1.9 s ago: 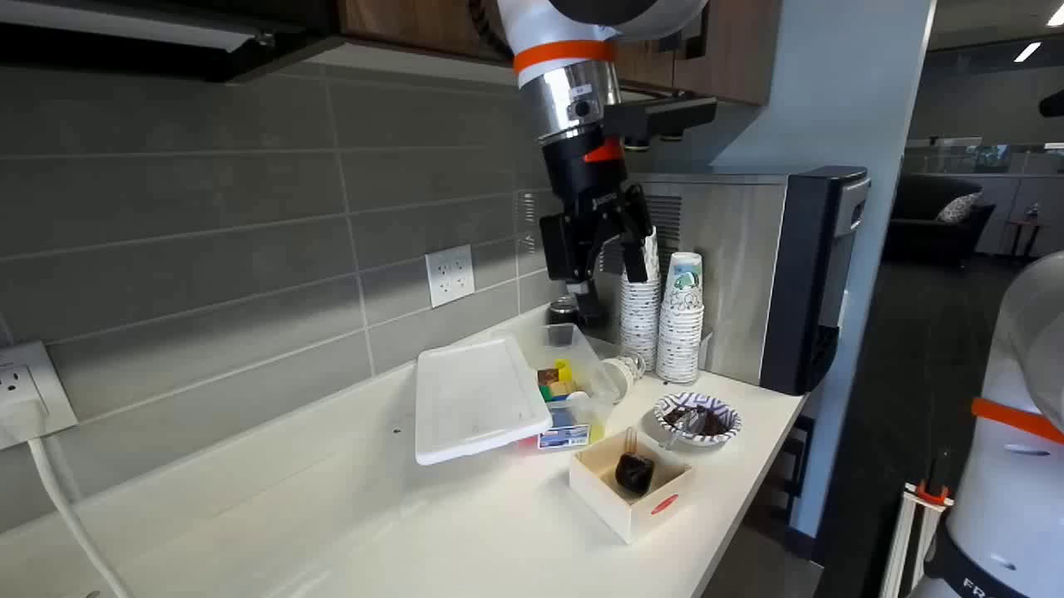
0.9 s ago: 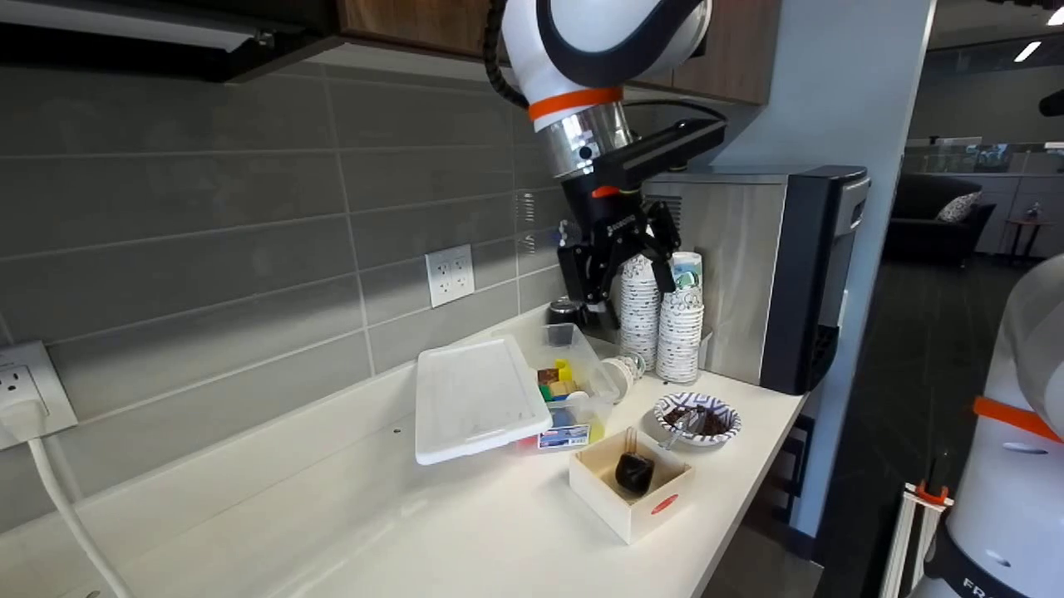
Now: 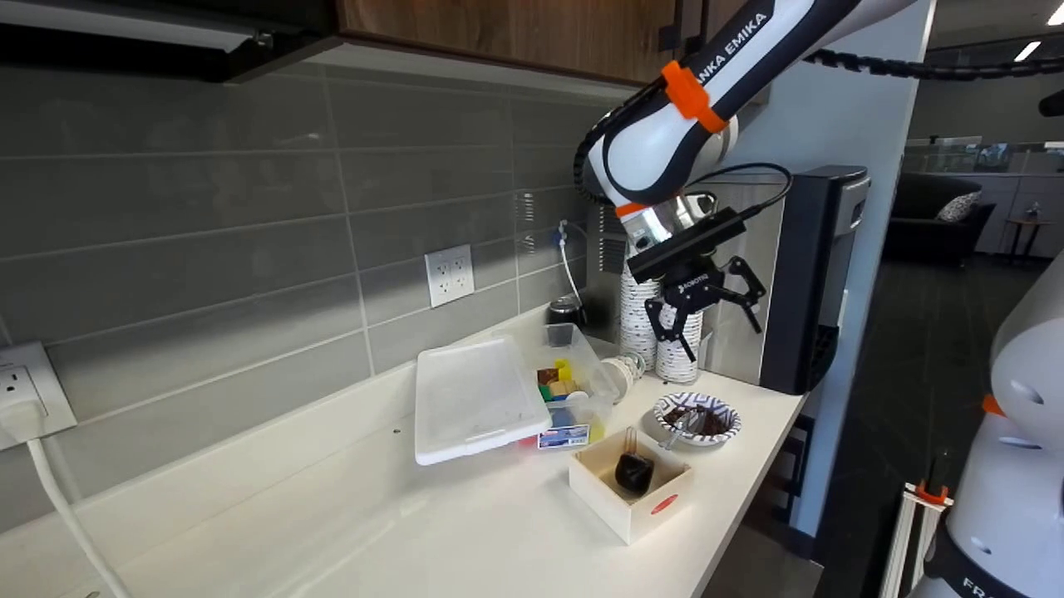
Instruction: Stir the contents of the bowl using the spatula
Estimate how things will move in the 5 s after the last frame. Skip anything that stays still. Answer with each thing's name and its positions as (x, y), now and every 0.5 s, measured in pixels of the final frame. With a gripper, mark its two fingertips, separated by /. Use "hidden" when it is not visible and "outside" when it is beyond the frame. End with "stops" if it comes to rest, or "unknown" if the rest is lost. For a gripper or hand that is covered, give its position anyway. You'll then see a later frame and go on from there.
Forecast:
gripper: (756, 331)/(697, 357) (757, 383)/(698, 395) (740, 417)/(685, 418) (730, 441)/(677, 439) (713, 443)/(664, 439) (696, 424)/(650, 418) (701, 427)/(657, 420) (693, 414)/(654, 404) (678, 420)/(648, 404) (657, 424)/(636, 402) (655, 426)/(639, 404)

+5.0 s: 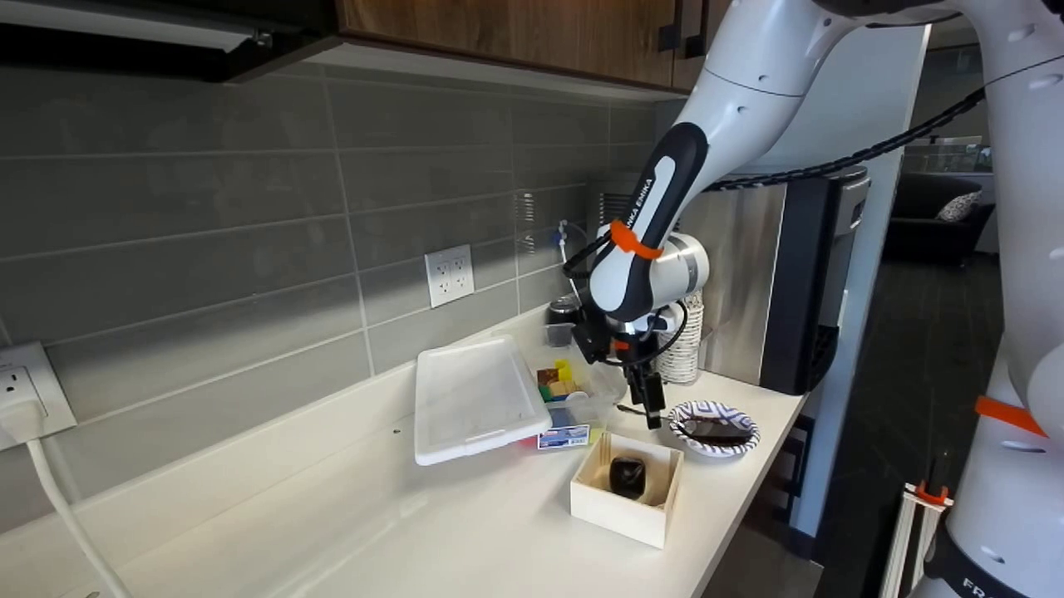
black spatula with metal handle: (690, 425) (690, 425) (690, 425) (687, 421) (679, 413) (665, 383) (679, 355) (691, 351) (695, 391) (699, 420) (700, 422)
white plastic lid: (477, 399) (477, 399) (477, 399) (477, 399) (477, 399) (465, 406) (441, 435) (427, 452) stops
gripper: (655, 426)/(639, 404) (660, 432)/(645, 408) (659, 435)/(648, 417) (654, 428)/(652, 425) (653, 421)/(651, 418) (632, 394)/(630, 391) (645, 361)/(642, 359) (669, 356)/(665, 355) (678, 392)/(672, 391) (694, 427)/(687, 426) (690, 420)/(683, 418)

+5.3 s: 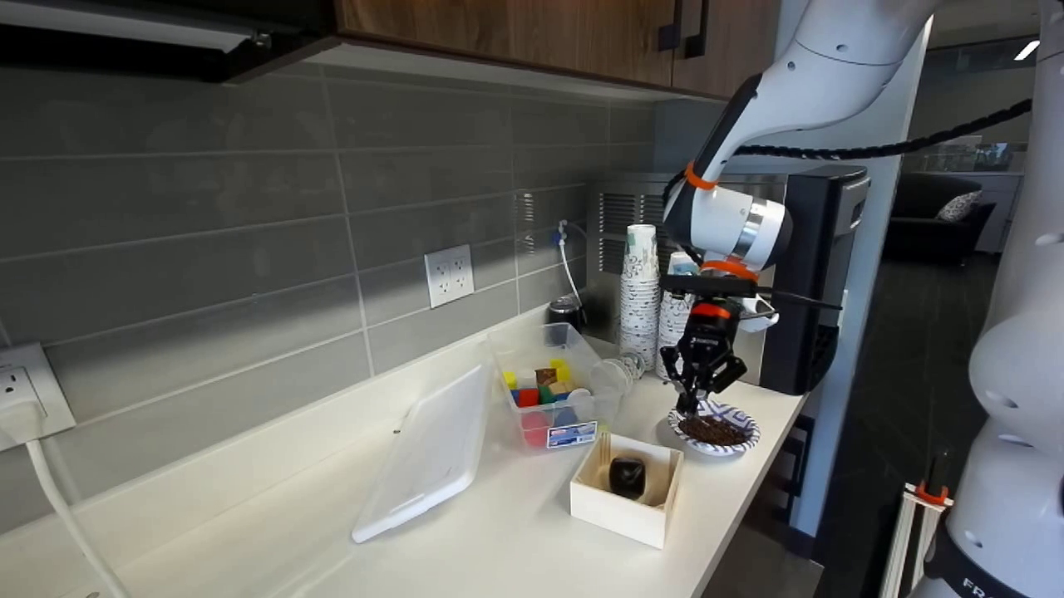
black spatula with metal handle: (698, 417) (697, 423) (692, 418) (683, 415) (677, 412) (692, 418) (709, 420) (706, 418) (696, 413) (687, 410) (702, 421)
white plastic lid: (427, 453) (430, 482) stops
gripper: (691, 415)/(685, 413) (689, 423)/(682, 421) (683, 413)/(677, 411) (668, 409)/(662, 406) (660, 406)/(654, 403) (677, 409)/(671, 407) (706, 410)/(699, 408) (702, 407)/(696, 405) (680, 400)/(675, 397) (675, 400)/(669, 397) (695, 409)/(689, 407)

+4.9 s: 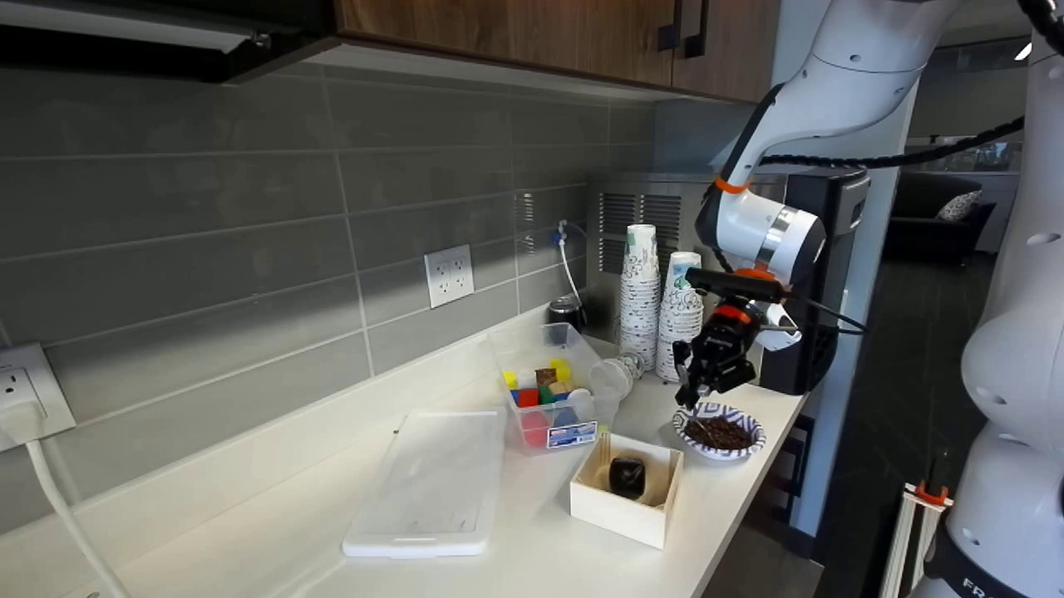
black spatula with metal handle: (697, 420) (717, 422) (718, 417) (706, 412) (688, 406) (674, 403) (675, 406) (676, 410) (684, 417) (693, 425) (696, 429)
gripper: (688, 407)/(682, 404) (713, 412)/(706, 410) (716, 408)/(710, 405) (690, 396)/(685, 393) (671, 393)/(666, 390) (652, 387)/(647, 383) (632, 383)/(628, 380) (652, 391)/(647, 389) (684, 395)/(679, 393) (688, 395)/(684, 393) (663, 389)/(660, 386)

